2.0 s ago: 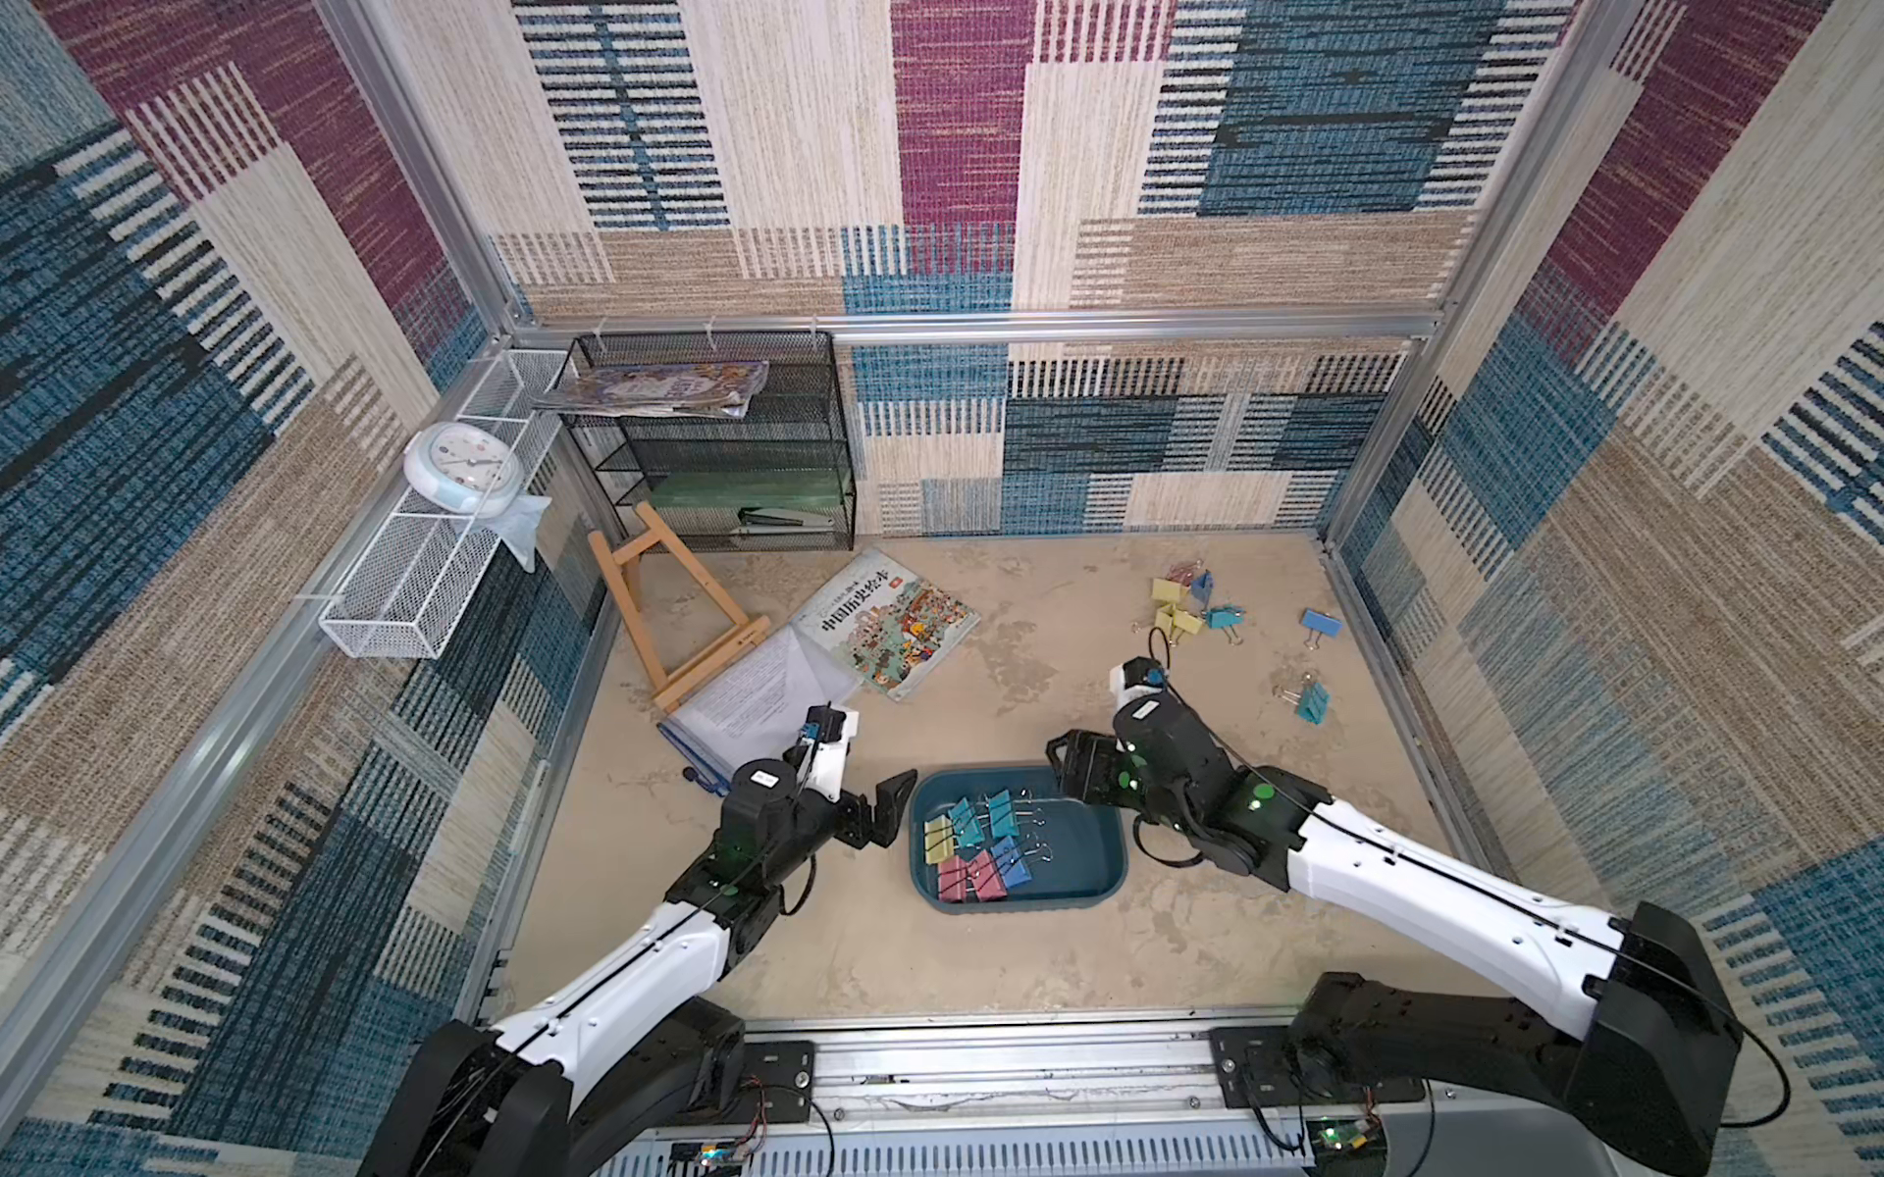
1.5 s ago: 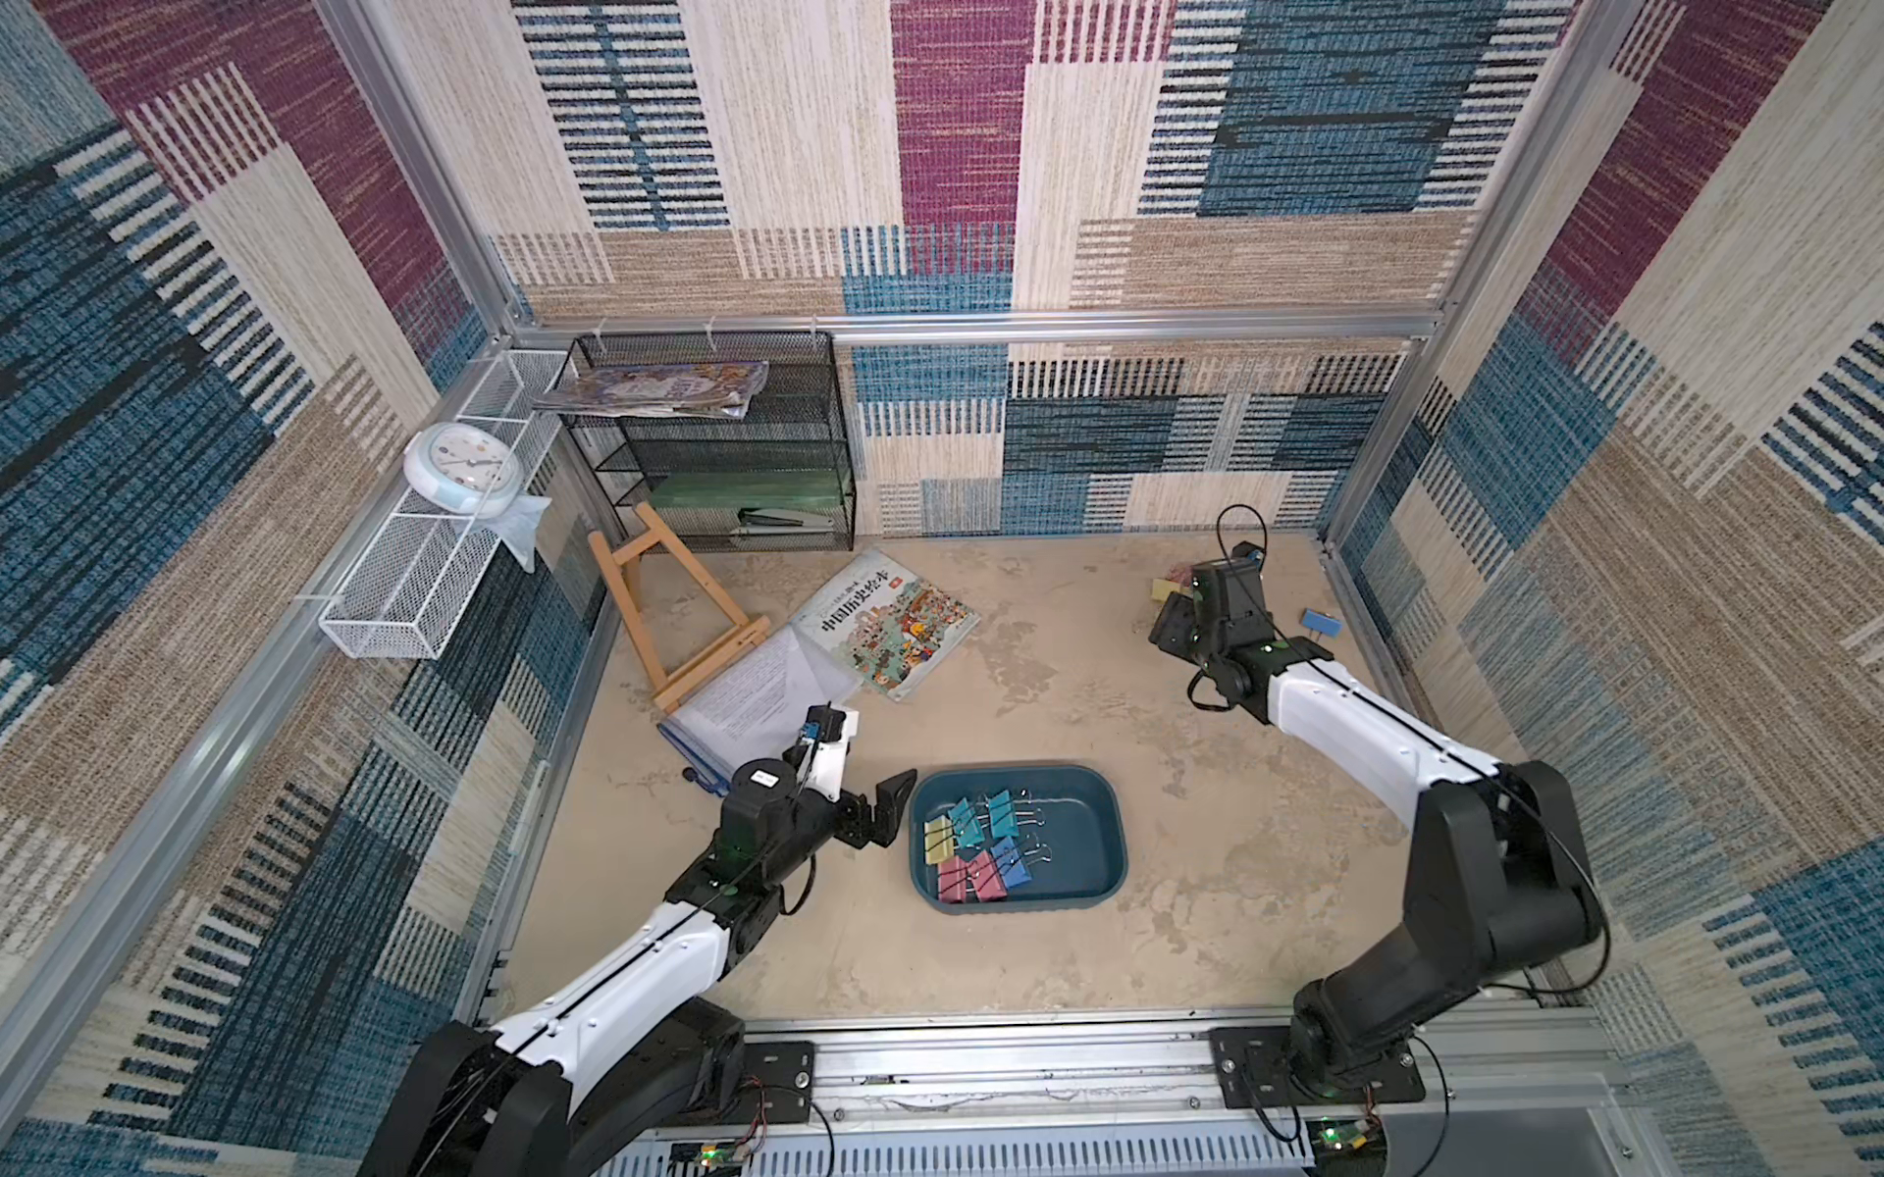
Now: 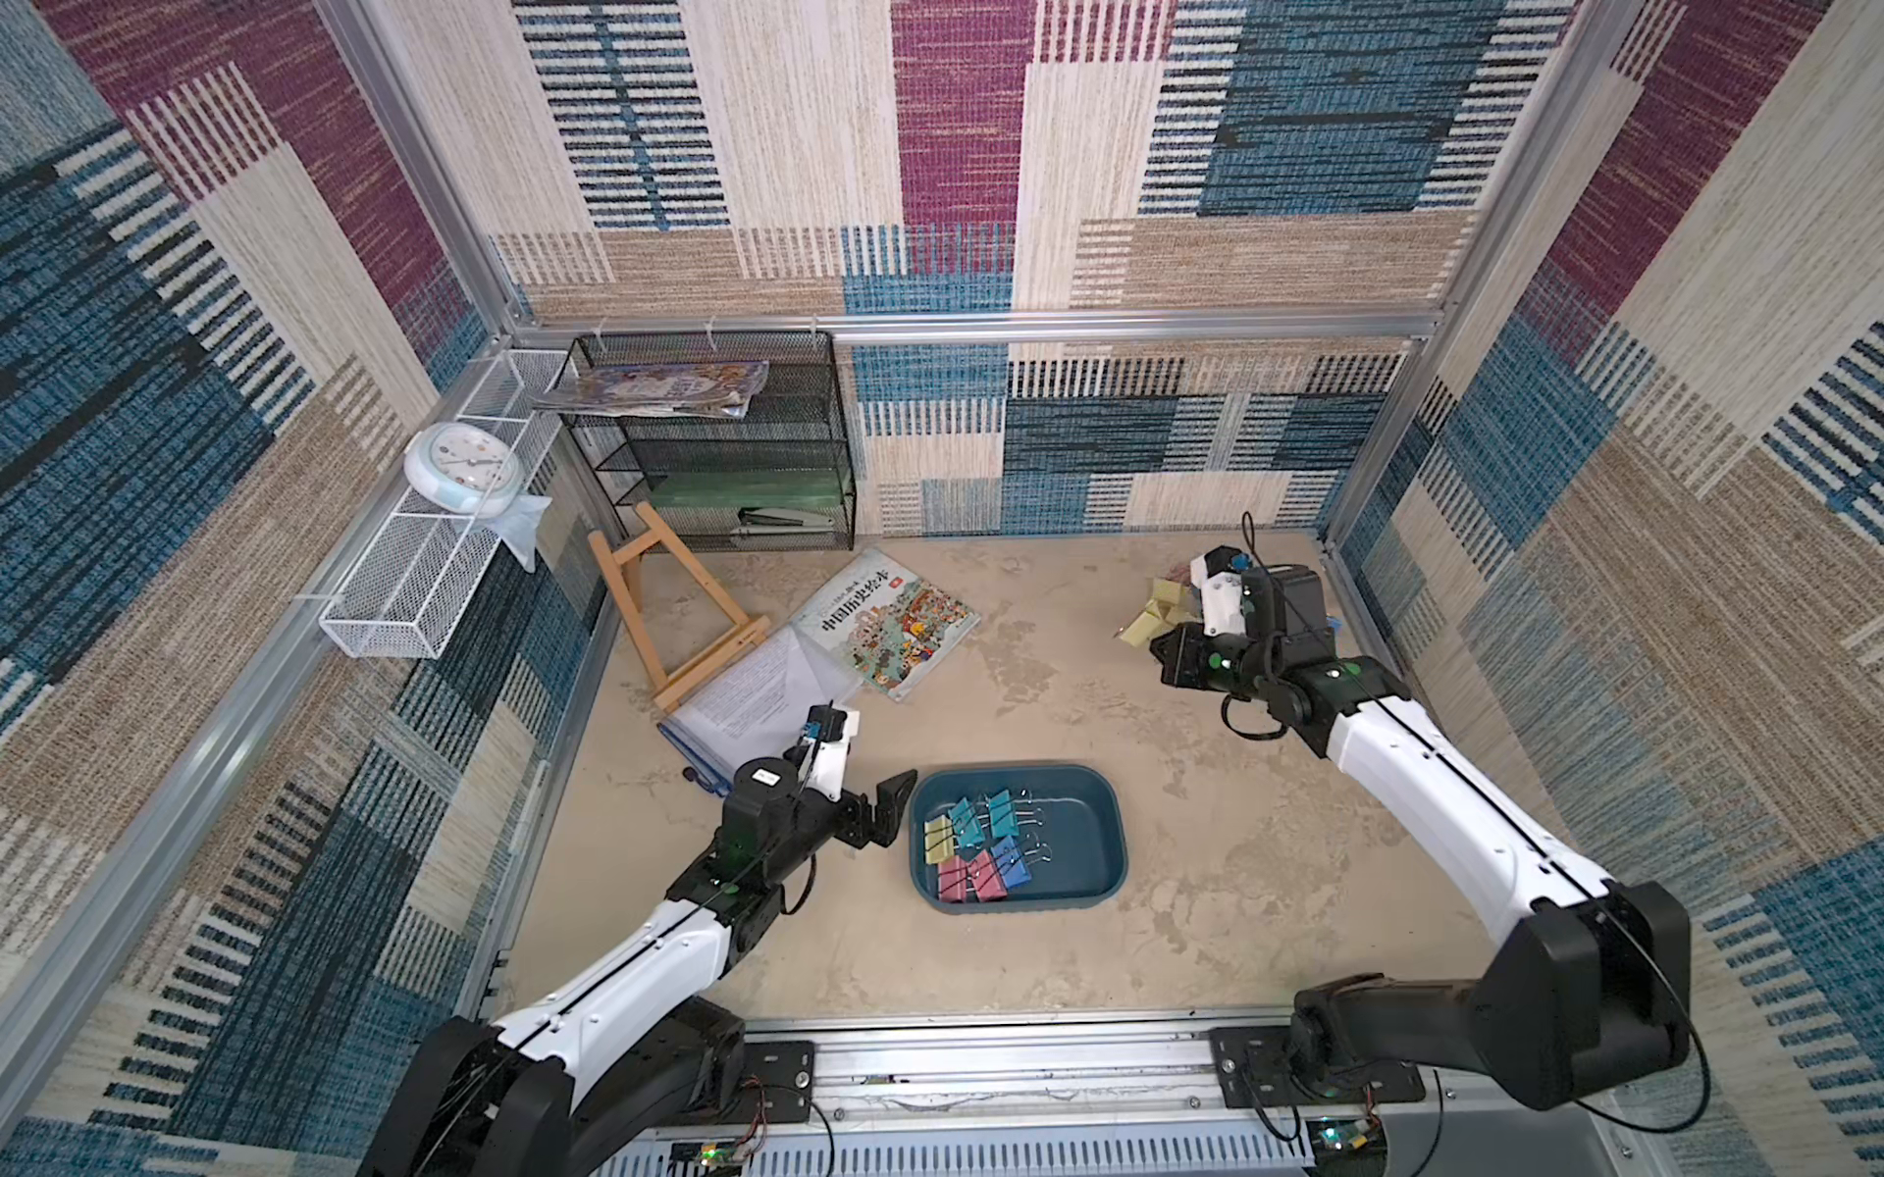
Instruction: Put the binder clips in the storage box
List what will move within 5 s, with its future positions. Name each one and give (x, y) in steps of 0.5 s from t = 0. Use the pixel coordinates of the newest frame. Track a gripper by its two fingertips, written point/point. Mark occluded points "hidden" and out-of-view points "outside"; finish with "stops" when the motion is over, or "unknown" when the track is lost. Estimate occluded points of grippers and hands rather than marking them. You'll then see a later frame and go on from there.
yellow binder clip: (1139, 630) (1083, 780) (1051, 824) (1036, 818) stops
yellow binder clip: (1183, 621) (1183, 621) (1183, 621) (1183, 621) (1183, 621) hidden hidden hidden hidden hidden (1125, 689)
robot's right gripper: (1152, 646)/(1154, 646) (1098, 793)/(1100, 793) (1066, 832)/(1068, 832) (1051, 826)/(1059, 825) (1062, 753)/(1088, 751) (1152, 603)/(1182, 606) (1166, 614)/(1195, 603) (1182, 623)/(1193, 617) (1180, 623)/(1182, 622) (1165, 626)/(1168, 625) (1141, 701)/(1143, 702)

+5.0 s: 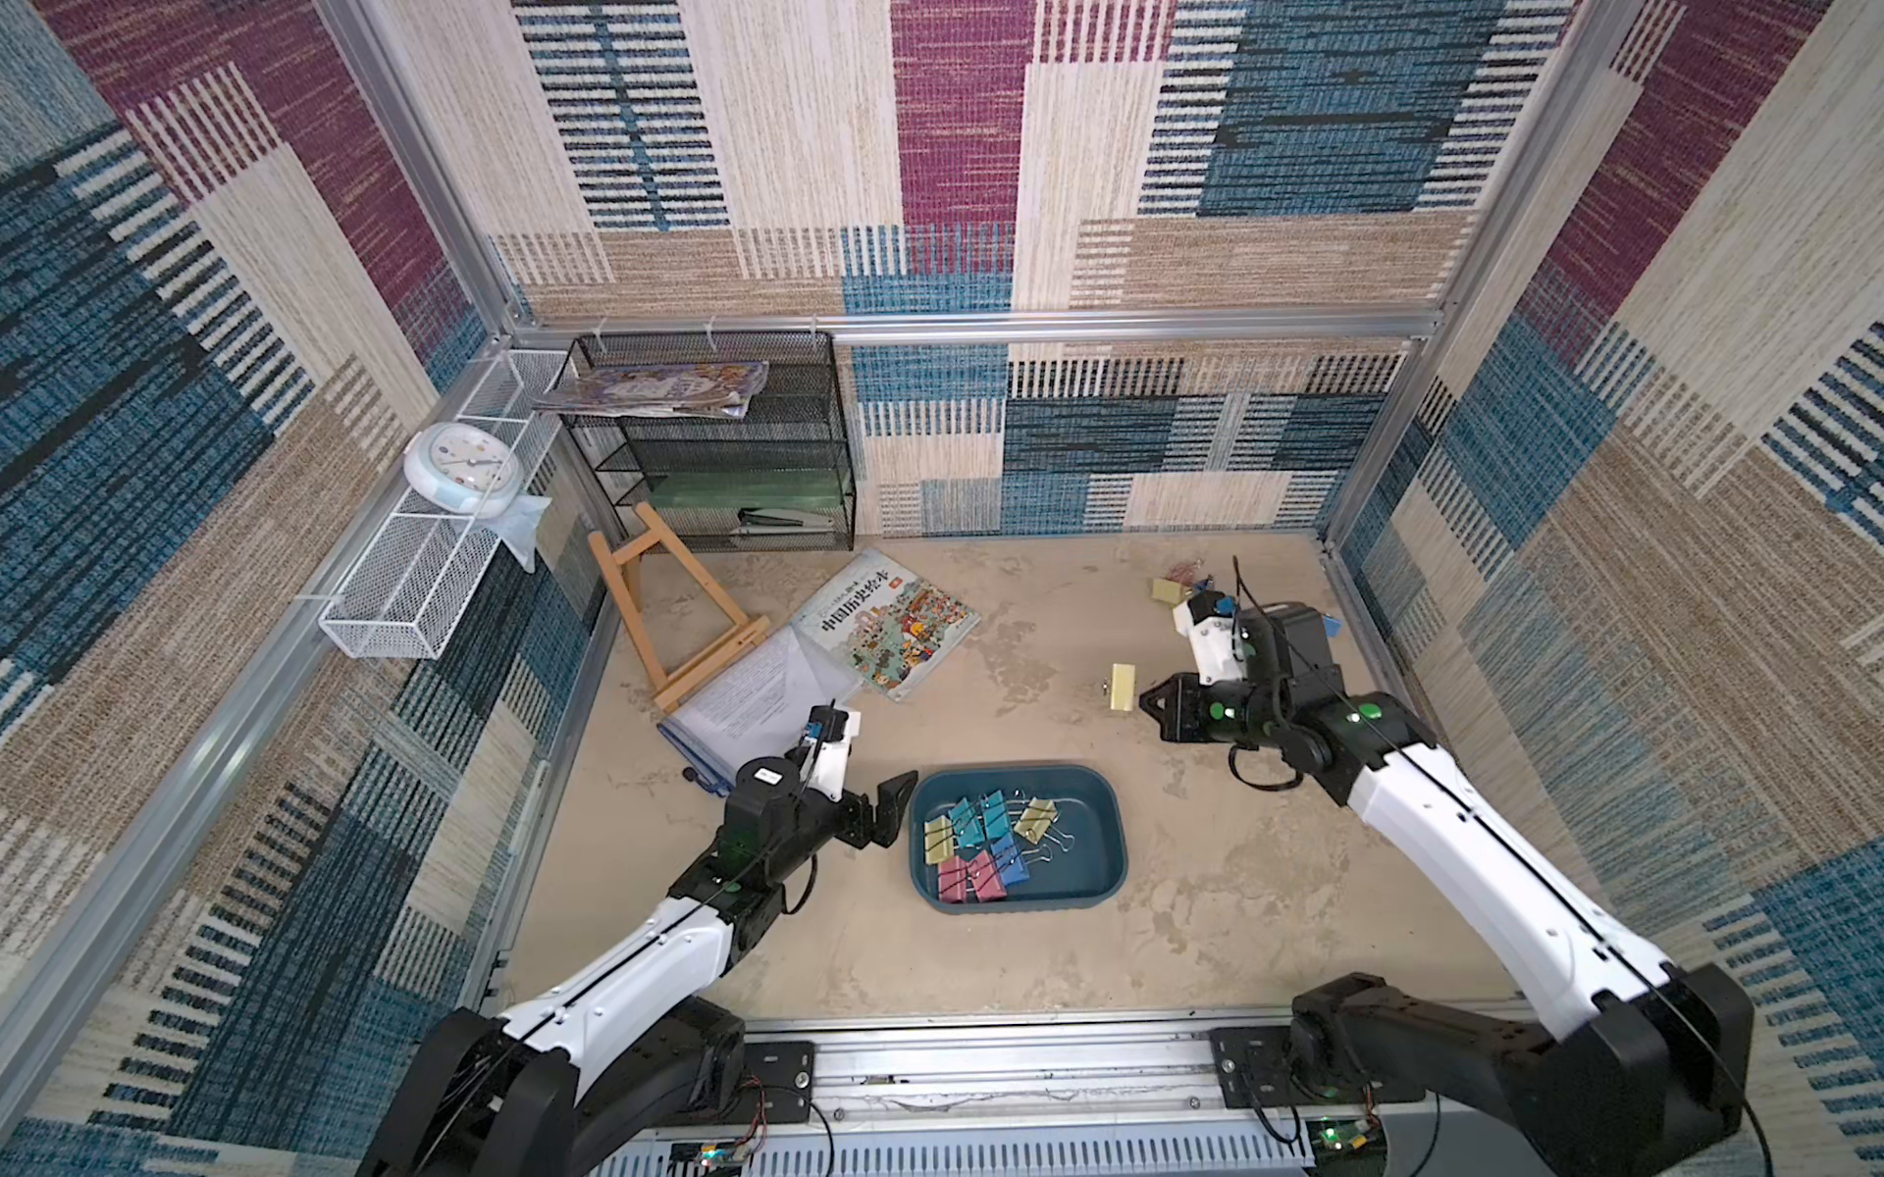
yellow binder clip: (1125, 689) (1086, 815) (1042, 844) (1038, 857) stops
teal binder clip: hidden (1310, 700) (1310, 700) (1310, 700) hidden (1310, 700) (1312, 706) (1316, 709) (1245, 677) (1092, 709) (1080, 728)
robot's left gripper: (851, 750)/(916, 777) (851, 750)/(916, 777) (852, 748)/(916, 775) (851, 747)/(916, 775) (853, 722)/(915, 741) (973, 711)/(1023, 713) (1037, 752)/(1094, 778) (1007, 775)/(1063, 816) (1006, 759)/(1064, 799) (1041, 712)/(1078, 719) (1059, 718)/(1062, 718)
robot's right gripper: (1141, 701)/(1143, 702) (1106, 826)/(1108, 826) (1062, 855)/(1064, 855) (1041, 860)/(1056, 862) (1094, 732)/(1151, 741) (1276, 645)/(1335, 664) (1302, 667)/(1318, 669) (1319, 688)/(1321, 688) (1263, 670)/(1266, 671) (1115, 705)/(1118, 706) (1097, 729)/(1099, 729)

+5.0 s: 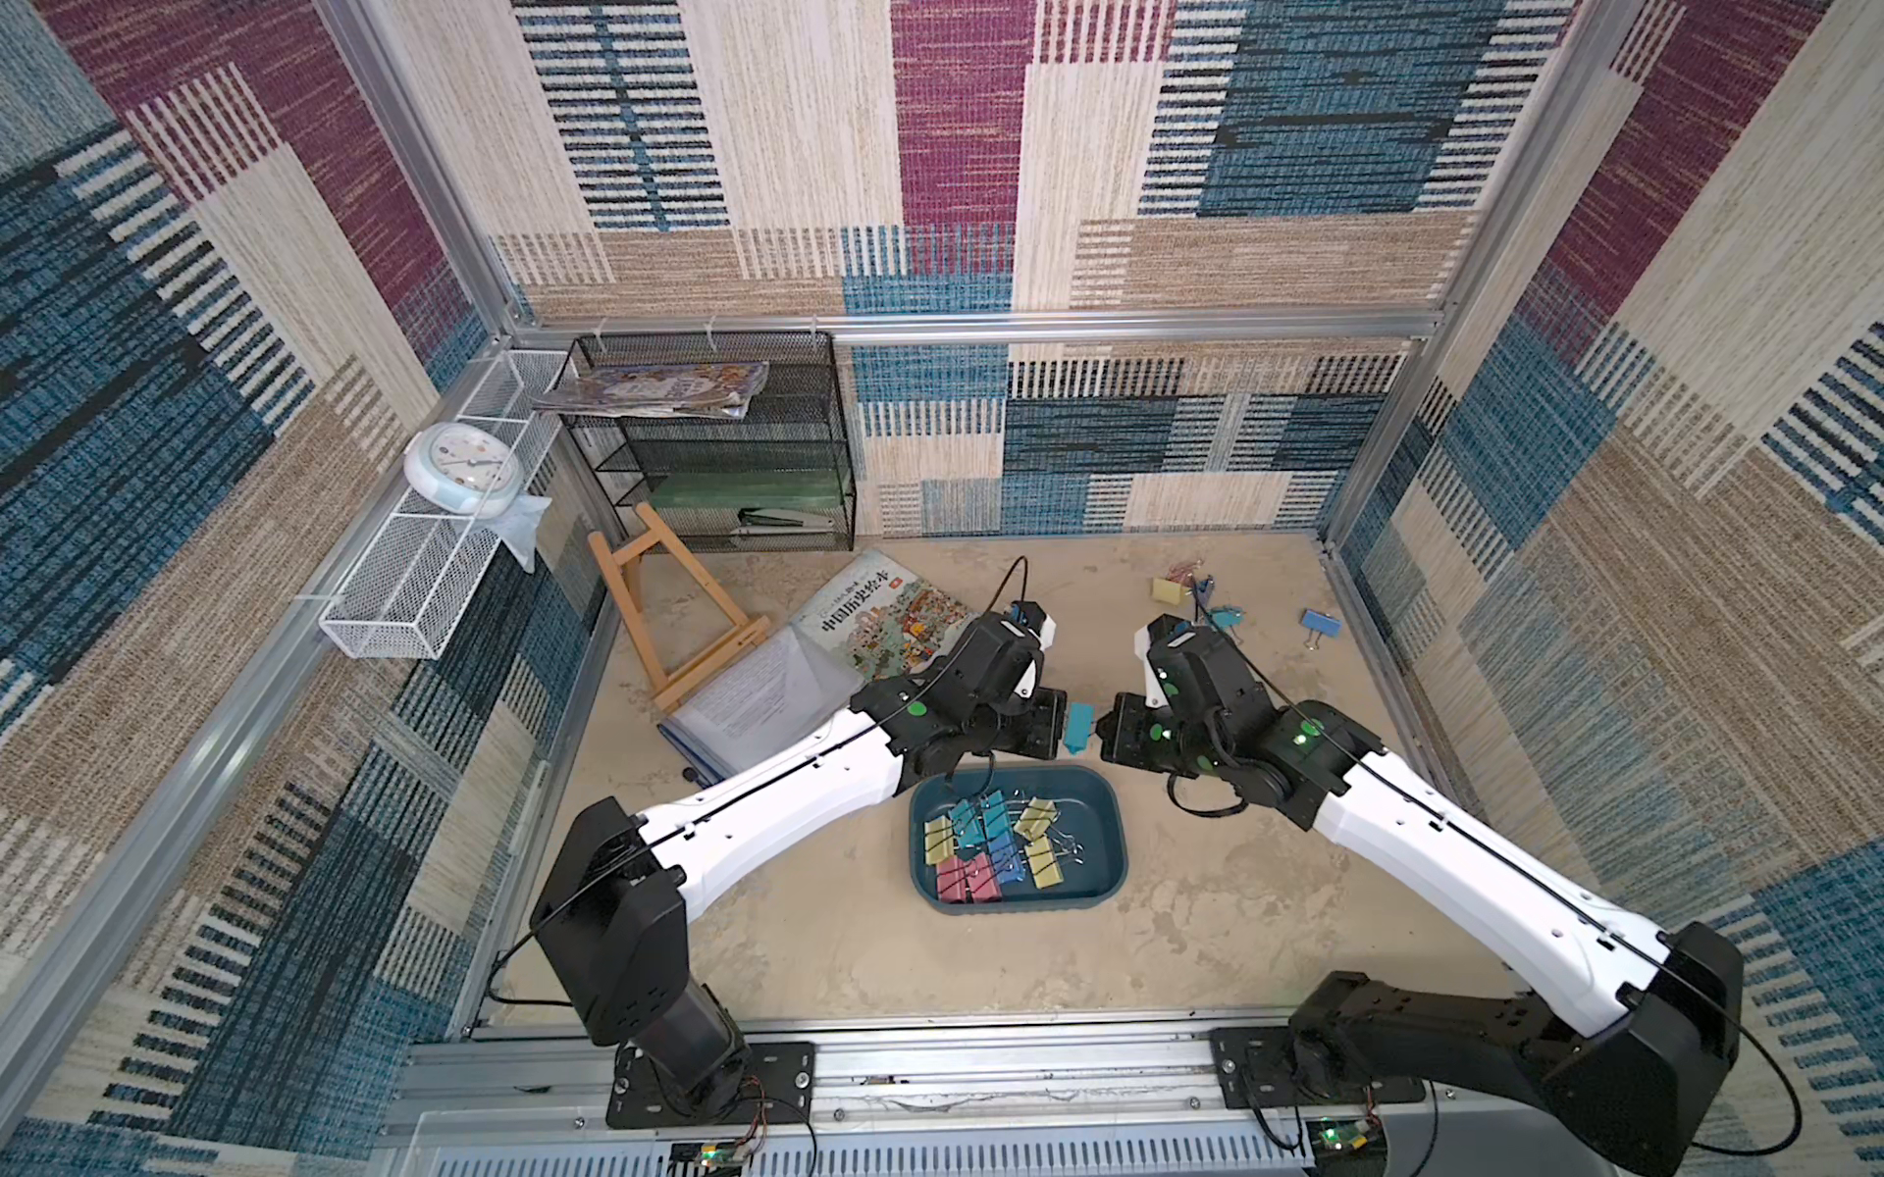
teal binder clip: (1080, 727) (1083, 749) (1077, 812) hidden hidden (1086, 871) stops
teal binder clip: (1225, 618) (1225, 618) (1225, 618) (1225, 618) (1225, 618) (1225, 618) (1223, 618) (1220, 619) (1238, 636) (1139, 696) (1095, 797)
robot's left gripper: (1060, 718)/(1062, 718) (1059, 730)/(1063, 732) (1041, 838)/(1046, 841) (1080, 843)/(1084, 845) (1070, 817)/(1125, 847) (960, 711)/(1038, 739) (941, 743)/(1017, 771) (952, 740)/(1027, 767) (959, 738)/(1033, 764) (945, 735)/(1019, 764) (929, 739)/(1004, 764)
robot's right gripper: (1097, 728)/(1100, 729) (1097, 732)/(1141, 746) (1186, 706)/(1240, 737) (1206, 748)/(1265, 777) (1201, 725)/(1262, 757) (1267, 620)/(1308, 661) (1235, 609)/(1246, 627) (1229, 615)/(1230, 617) (1253, 636)/(1254, 637) (1140, 709)/(1142, 710) (1098, 806)/(1101, 806)

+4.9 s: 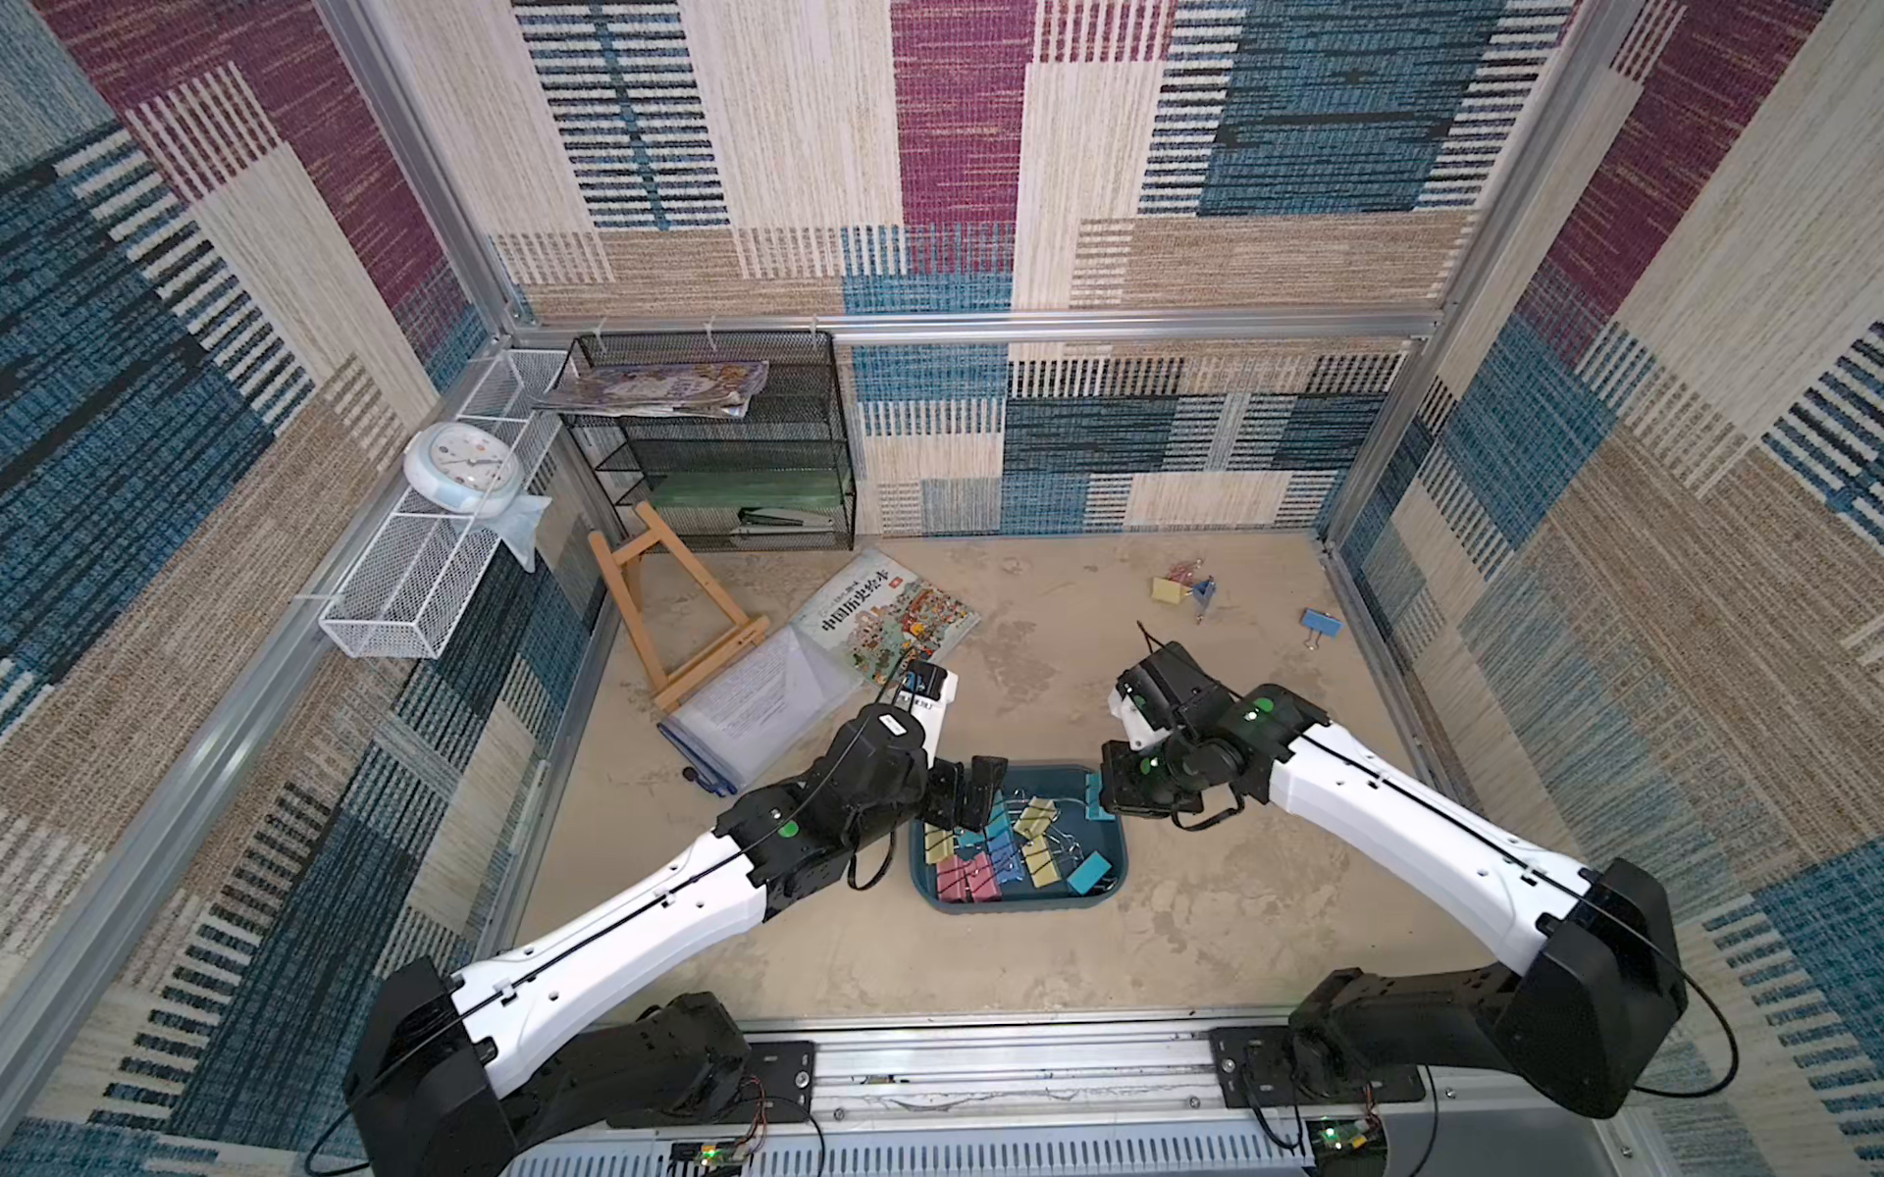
teal binder clip: (1098, 794) (1078, 813) (1062, 830) stops
blue binder clip: (1204, 588) (1204, 588) (1204, 588) hidden hidden hidden hidden hidden hidden (1142, 753) (1071, 794)
robot's right gripper: (1101, 801)/(1104, 801) (1069, 823)/(1072, 823) (1062, 815)/(1077, 816) (1095, 696)/(1150, 700) (1184, 610)/(1243, 629) (1200, 592)/(1224, 601) (1198, 609)/(1210, 612) (1224, 619)/(1226, 619) (1247, 635)/(1249, 636) (1140, 778)/(1142, 779) (1068, 820)/(1069, 822)

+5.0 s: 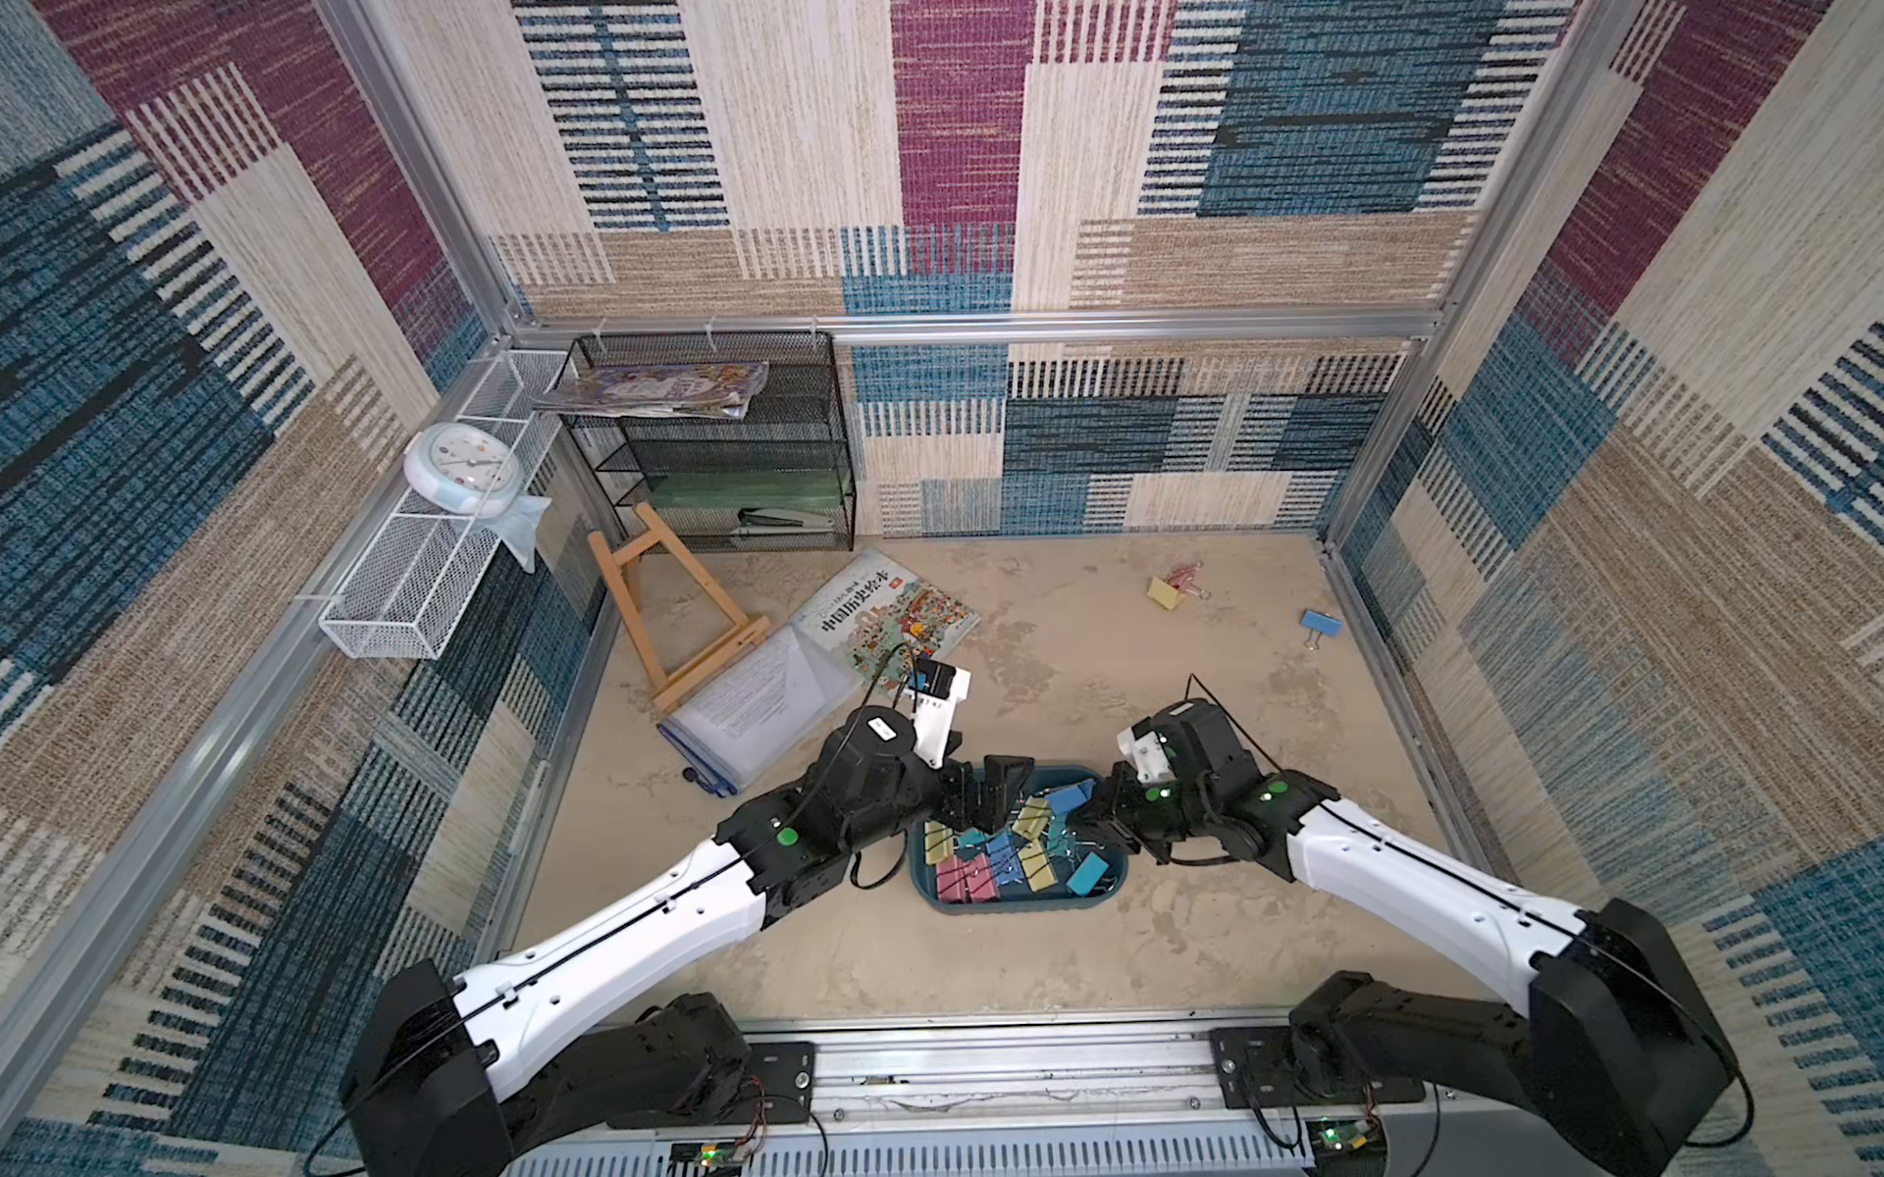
blue binder clip: (1319, 624) (1319, 624) (1319, 624) hidden (1319, 624) (1316, 621) (1302, 632) (1246, 646) (1104, 703) (1098, 821) (1085, 817)
robot's left gripper: (962, 737)/(1031, 764) (958, 738)/(1027, 766) (958, 739)/(1027, 767) (947, 738)/(1017, 769) (924, 748)/(996, 783) (915, 761)/(987, 795) (916, 760)/(988, 794) (909, 757)/(982, 790) (905, 764)/(977, 789) (922, 758)/(994, 780) (918, 756)/(990, 779)
robot's right gripper: (1068, 820)/(1069, 821) (1056, 824)/(1057, 826) (1073, 759)/(1089, 786) (1213, 606)/(1240, 629) (1313, 609)/(1331, 640) (1324, 604)/(1337, 631) (1318, 621)/(1319, 623) (1265, 640)/(1267, 642) (1124, 697)/(1125, 697) (1095, 795)/(1097, 794) (1079, 796)/(1081, 795)

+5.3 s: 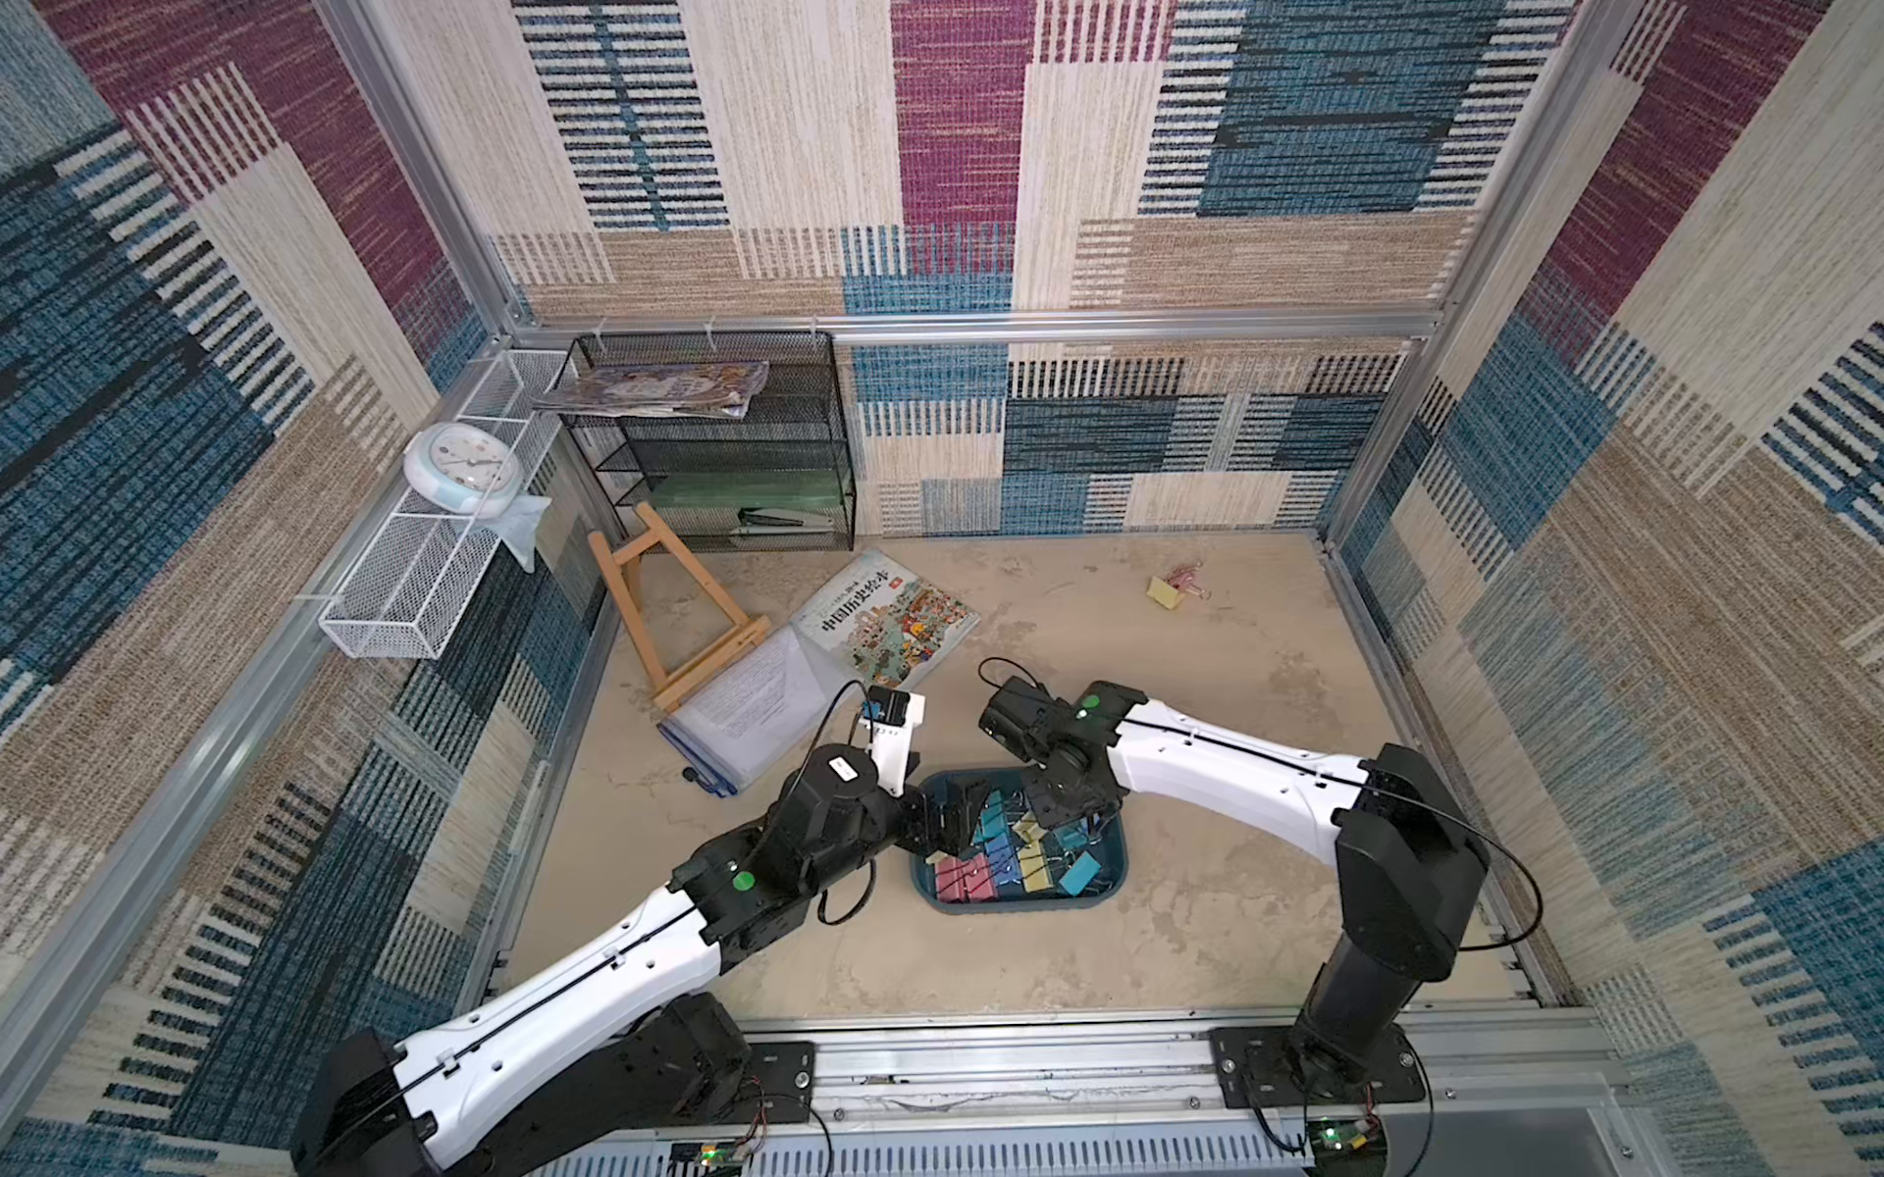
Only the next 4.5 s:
yellow binder clip: (1166, 591) (1166, 591) (1166, 591) (1166, 591) (1166, 591) hidden hidden (1148, 592) (1088, 696) (1028, 800)
robot's right gripper: (1069, 802)/(1075, 799) (1071, 741)/(1103, 734) (1176, 600)/(1206, 608) (1174, 556)/(1206, 573) (1159, 584)/(1191, 602) (1158, 591)/(1170, 598) (1160, 591)/(1172, 598) (1141, 609)/(1155, 612) (1031, 799)/(1046, 799) (998, 841)/(1016, 842)

